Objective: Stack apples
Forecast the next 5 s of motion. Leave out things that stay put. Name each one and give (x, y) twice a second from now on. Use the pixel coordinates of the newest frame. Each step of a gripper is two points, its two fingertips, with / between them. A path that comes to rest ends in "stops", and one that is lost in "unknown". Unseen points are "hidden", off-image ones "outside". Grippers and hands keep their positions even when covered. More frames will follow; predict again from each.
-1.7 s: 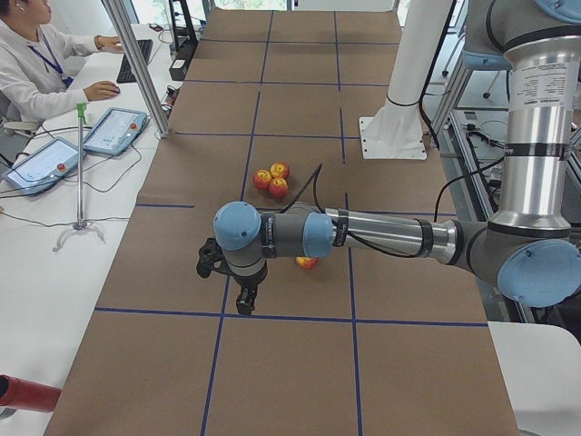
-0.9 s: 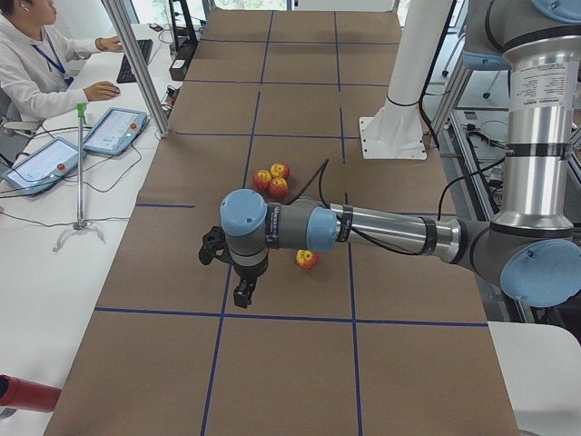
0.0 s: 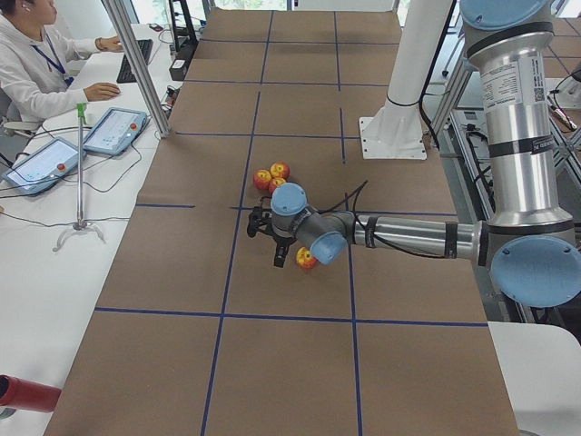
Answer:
red-yellow apple: (307, 259) (307, 259) (307, 259) (307, 259) (307, 258) (306, 245) (294, 211) (279, 175) (276, 166) stops
robot's left gripper: (280, 262)/(287, 237) (297, 262)/(301, 238) (299, 267)/(303, 243) (302, 269)/(306, 245) (305, 269)/(309, 247) (305, 256)/(308, 238) (293, 209)/(295, 192) (278, 179)/(278, 163) (277, 177)/(277, 162) stops

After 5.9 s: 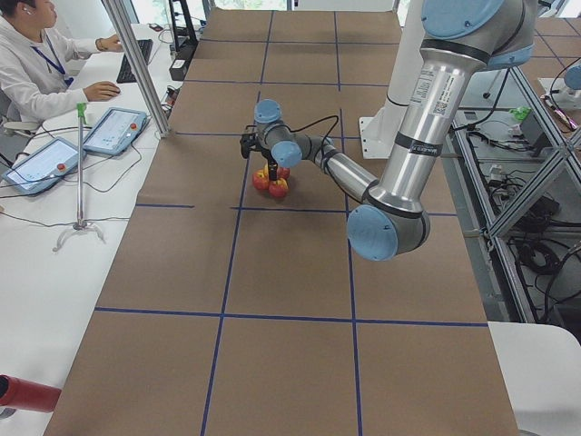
robot's left gripper: (274, 180)/(274, 161) (262, 171)/(264, 151) (234, 198)/(245, 177) (216, 269)/(235, 244) (231, 299)/(247, 268) (238, 303)/(252, 272) (239, 301)/(253, 270) (237, 298)/(252, 267) (235, 297)/(250, 266) (232, 293)/(248, 263) (231, 291)/(247, 261)

